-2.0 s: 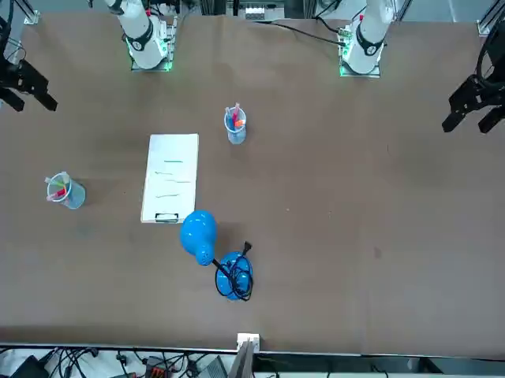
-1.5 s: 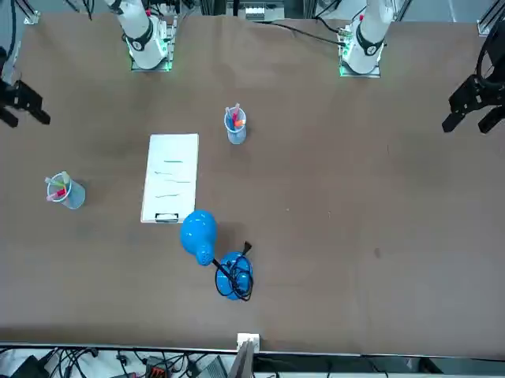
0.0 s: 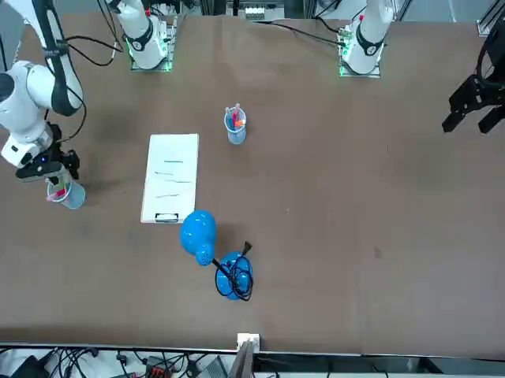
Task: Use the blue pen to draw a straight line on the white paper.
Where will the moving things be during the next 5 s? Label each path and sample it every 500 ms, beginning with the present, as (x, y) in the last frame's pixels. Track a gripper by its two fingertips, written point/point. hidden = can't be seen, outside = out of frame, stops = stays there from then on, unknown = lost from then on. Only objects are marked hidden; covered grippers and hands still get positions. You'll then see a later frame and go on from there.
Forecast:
blue pen: (69, 186) (69, 186) (69, 186) (69, 186) (69, 186) (69, 186) (69, 186) (66, 185) (58, 178) (49, 170) (73, 162)
left gripper: (77, 178)/(55, 183) (76, 179)/(56, 184) (74, 181)/(57, 186) (73, 182)/(59, 186) (73, 183)/(60, 187) (71, 184)/(62, 187) (70, 185)/(62, 188) (66, 183)/(60, 186) (58, 174)/(51, 177) (49, 164)/(43, 168) (73, 156)/(67, 159)

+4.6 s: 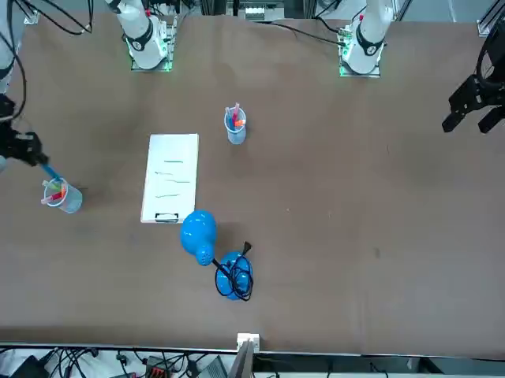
blue pen: (47, 169) (82, 160) (116, 152) (151, 143) (152, 143) (154, 143) (157, 143) (161, 143) (164, 143) (168, 142) (174, 141)
left gripper: (47, 161)/(41, 165) (81, 154)/(76, 157) (116, 146)/(111, 149) (151, 138)/(146, 141) (153, 139)/(148, 141) (156, 139)/(150, 142) (159, 139)/(153, 142) (163, 139)/(157, 141) (166, 139)/(161, 141) (171, 139)/(166, 141) (177, 138)/(171, 140)

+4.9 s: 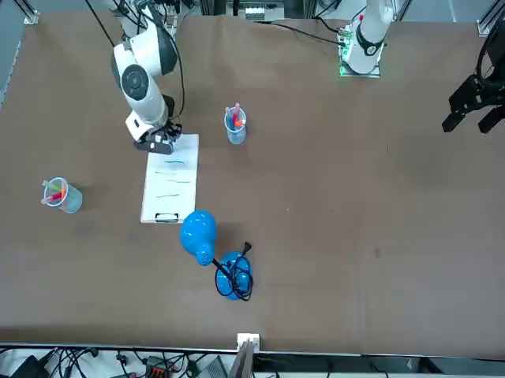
blue pen: (172, 142) (179, 140) (185, 140) (190, 141) (189, 142) (171, 142) (144, 144) (106, 149) (67, 166) (42, 185) (45, 192)
left gripper: (175, 139)/(170, 140) (182, 136)/(177, 138) (188, 136)/(182, 138) (194, 136)/(188, 138) (192, 137)/(186, 139) (174, 137)/(168, 139) (146, 139)/(140, 142) (107, 142)/(103, 147) (63, 158)/(59, 163) (37, 177)/(34, 182) (39, 184)/(36, 189)

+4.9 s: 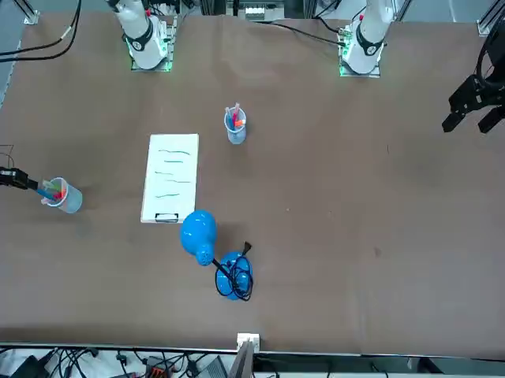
blue pen: (44, 193) (47, 190) (50, 189) (52, 189) (54, 190) (56, 190) (57, 191) stops
left gripper: (38, 184)/(35, 190) (42, 182)/(38, 188) (44, 181)/(41, 186) (46, 181)/(43, 186) (47, 180)/(44, 186) (50, 181)/(46, 187) (52, 182)/(49, 188) (49, 183)/(40, 189) (35, 183)/(11, 190) (9, 176)/(0, 183) (8, 150)/(0, 156)

